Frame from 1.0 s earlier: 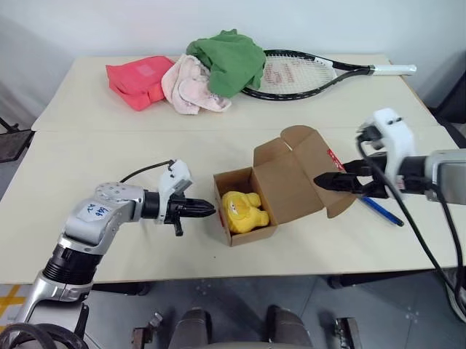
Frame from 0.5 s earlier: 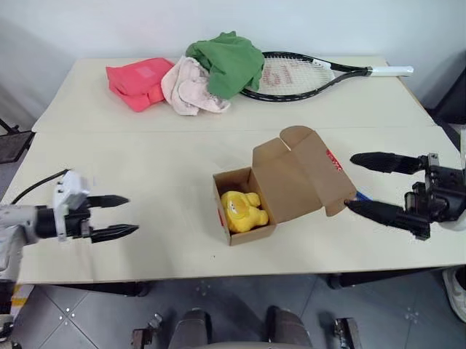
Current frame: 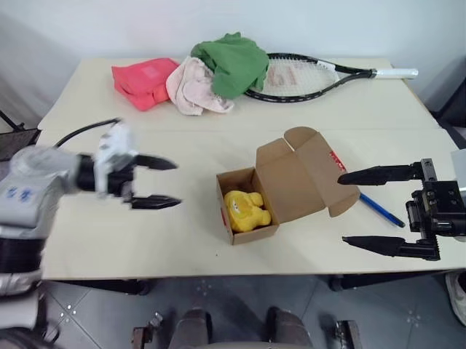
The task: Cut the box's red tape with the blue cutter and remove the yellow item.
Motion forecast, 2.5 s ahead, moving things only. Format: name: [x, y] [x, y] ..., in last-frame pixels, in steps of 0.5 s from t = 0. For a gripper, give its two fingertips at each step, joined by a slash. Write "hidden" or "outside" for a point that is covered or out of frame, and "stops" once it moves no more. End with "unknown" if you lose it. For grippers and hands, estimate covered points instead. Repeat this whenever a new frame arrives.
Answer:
yellow plush toy: [244, 211] [244, 211] [250, 208] [269, 149] [149, 177] [126, 186]
cardboard box with red tape: [283, 185] [283, 185] [289, 184] [295, 185] [296, 185] [291, 185]
left gripper: [178, 167]/[182, 201] [236, 191]/[234, 223] [251, 199]/[249, 217] [262, 142]/[263, 149] [144, 176]/[148, 178] [79, 191]/[94, 204]
right gripper: [337, 181]/[341, 238] [339, 194]/[341, 249] [346, 203]/[343, 254] [353, 191]/[344, 240] [306, 187]/[301, 239] [302, 188]/[298, 236]

